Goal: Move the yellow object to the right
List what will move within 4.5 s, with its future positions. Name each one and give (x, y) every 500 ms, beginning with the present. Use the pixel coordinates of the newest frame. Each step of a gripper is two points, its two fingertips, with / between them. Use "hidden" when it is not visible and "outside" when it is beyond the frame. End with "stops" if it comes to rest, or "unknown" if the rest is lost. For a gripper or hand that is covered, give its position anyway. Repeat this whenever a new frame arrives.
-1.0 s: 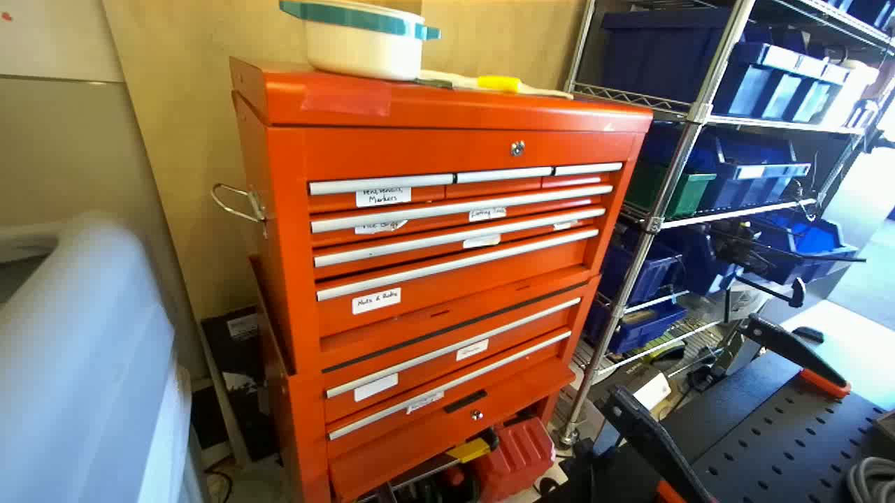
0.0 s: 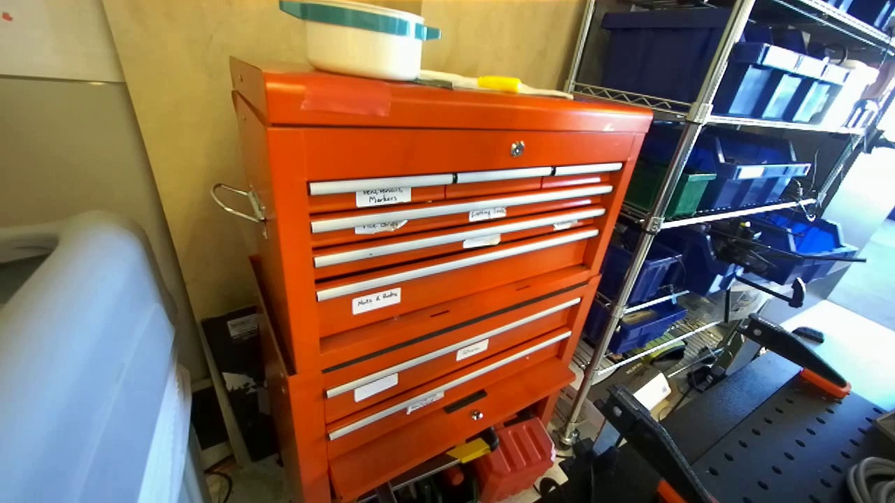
yellow-handled spatula: (474, 81) (474, 81) (474, 81) (474, 81) (474, 81) (472, 77) (471, 68) (487, 67) (550, 68) (580, 82)
gripper: (693, 1)/outside (602, 109)/(549, 117) (565, 88)/(518, 93) (547, 74)/(510, 85) (526, 84)/(492, 93) (509, 93)/(491, 98) (501, 94)/(498, 95) (514, 91)/(512, 92) (574, 89)/(571, 90) (606, 104)/(603, 106)

